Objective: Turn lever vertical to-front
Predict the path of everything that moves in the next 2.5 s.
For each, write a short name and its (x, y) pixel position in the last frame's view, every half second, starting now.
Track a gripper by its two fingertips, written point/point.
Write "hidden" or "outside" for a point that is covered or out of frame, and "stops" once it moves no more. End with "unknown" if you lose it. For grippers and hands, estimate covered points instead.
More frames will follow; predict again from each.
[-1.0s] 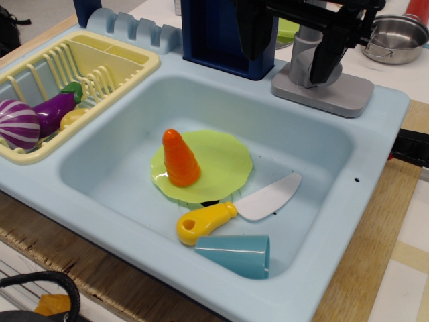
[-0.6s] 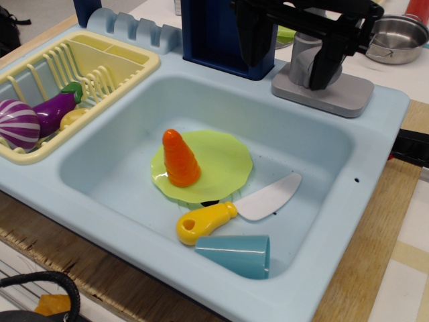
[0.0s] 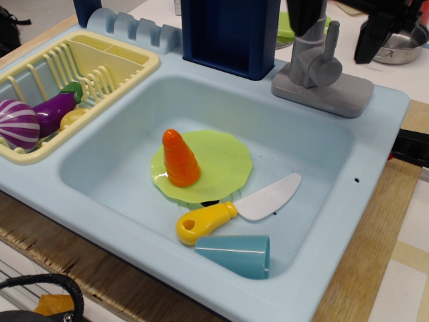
gray faucet lever: (326, 62) (326, 62) (326, 62) (324, 64) (319, 66) (315, 73)
black robot gripper: (300, 35)/(362, 62) (319, 36)/(364, 57) (323, 38)/(341, 47) (314, 47)/(333, 54) (300, 56)/(320, 62) (242, 122)/(255, 126)

